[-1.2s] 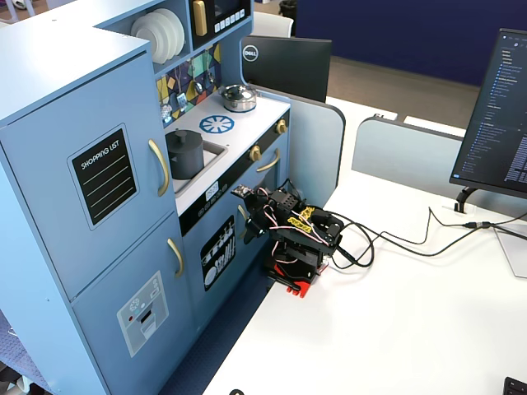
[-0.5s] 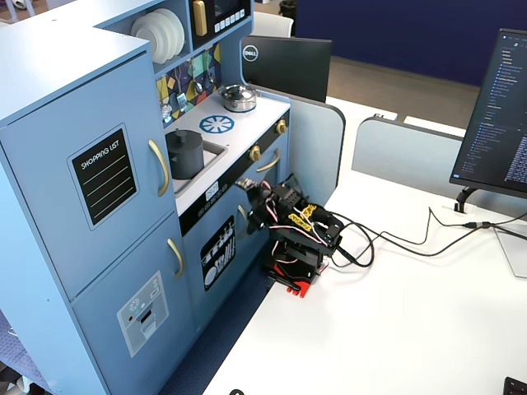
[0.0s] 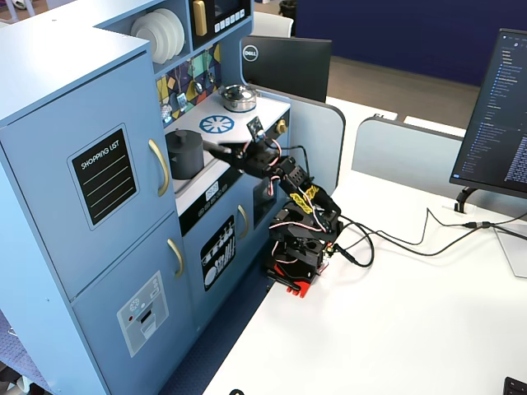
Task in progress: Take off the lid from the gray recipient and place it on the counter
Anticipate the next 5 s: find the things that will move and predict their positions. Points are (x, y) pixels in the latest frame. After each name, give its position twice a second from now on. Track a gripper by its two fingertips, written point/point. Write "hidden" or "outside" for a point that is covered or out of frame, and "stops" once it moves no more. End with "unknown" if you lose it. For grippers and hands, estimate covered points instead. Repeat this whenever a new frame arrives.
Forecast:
gray pot lid: (184, 140) (184, 140) (184, 140) (185, 141) (183, 137) (194, 134) (212, 133) (231, 132) (235, 135) stops
black robot gripper: (203, 148)/(216, 144) (192, 140)/(201, 131) (177, 142)/(180, 132) (175, 142)/(177, 135) (174, 136)/(176, 132) (186, 132)/(189, 128) (206, 130)/(210, 127) (226, 129)/(230, 126) (226, 132)/(235, 129) (220, 129)/(238, 124) (227, 157)/(240, 153)

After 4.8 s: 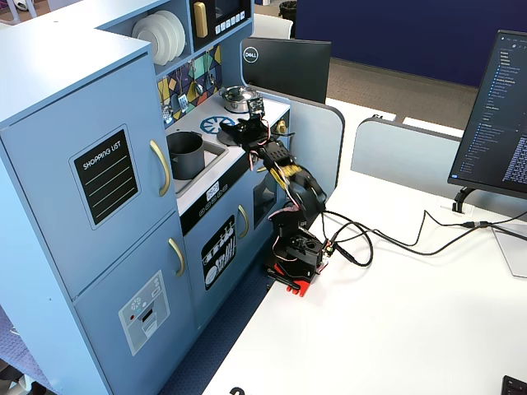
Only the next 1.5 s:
black robot gripper: (220, 124)/(239, 119) (237, 206)/(241, 203) (241, 241)/(244, 239) (245, 244)/(247, 243)

